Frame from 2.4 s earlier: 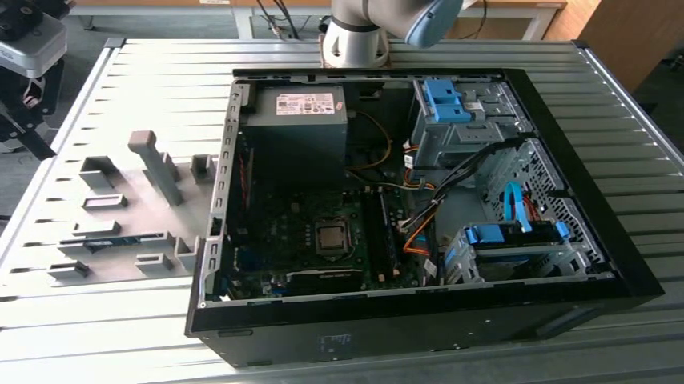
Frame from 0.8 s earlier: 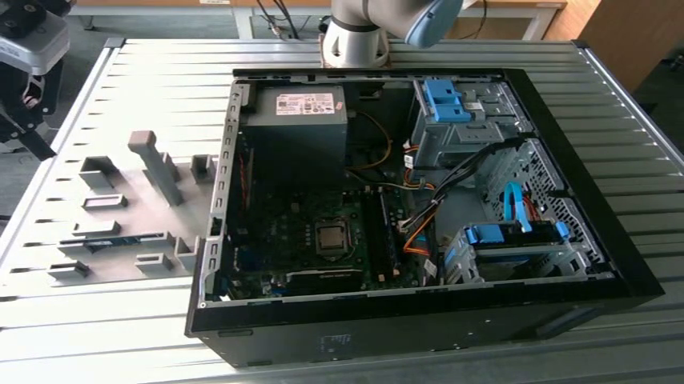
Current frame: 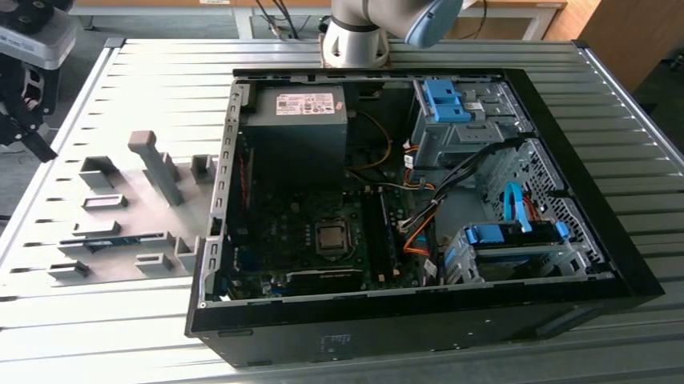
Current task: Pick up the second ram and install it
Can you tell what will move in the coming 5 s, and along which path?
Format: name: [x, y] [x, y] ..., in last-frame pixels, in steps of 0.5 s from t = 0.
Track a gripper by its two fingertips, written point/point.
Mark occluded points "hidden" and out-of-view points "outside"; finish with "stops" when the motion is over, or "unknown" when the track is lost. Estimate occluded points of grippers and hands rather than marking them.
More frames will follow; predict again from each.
gripper: [46, 160]/[45, 161] [46, 161]/[45, 162] [45, 162]/[45, 162] [45, 162]/[45, 162] [45, 163]/[45, 163] [45, 163]/[45, 164] [45, 164]/[44, 164] [45, 165]/[44, 165] [45, 166]/[45, 166] [46, 166]/[45, 167] [50, 160]/[42, 174]

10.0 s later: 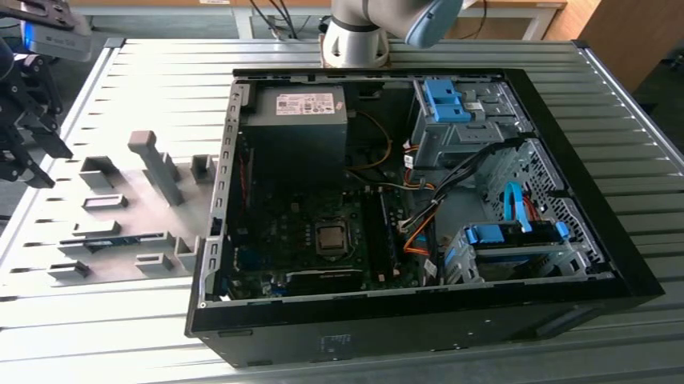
gripper: [61, 161]/[45, 189] [62, 162]/[46, 190] [63, 163]/[47, 191] [64, 164]/[48, 192] [66, 167]/[50, 194] [68, 172]/[53, 200] [69, 173]/[54, 201] [69, 174]/[54, 201] [68, 174]/[55, 202] [69, 176]/[56, 203] [72, 179]/[59, 206]

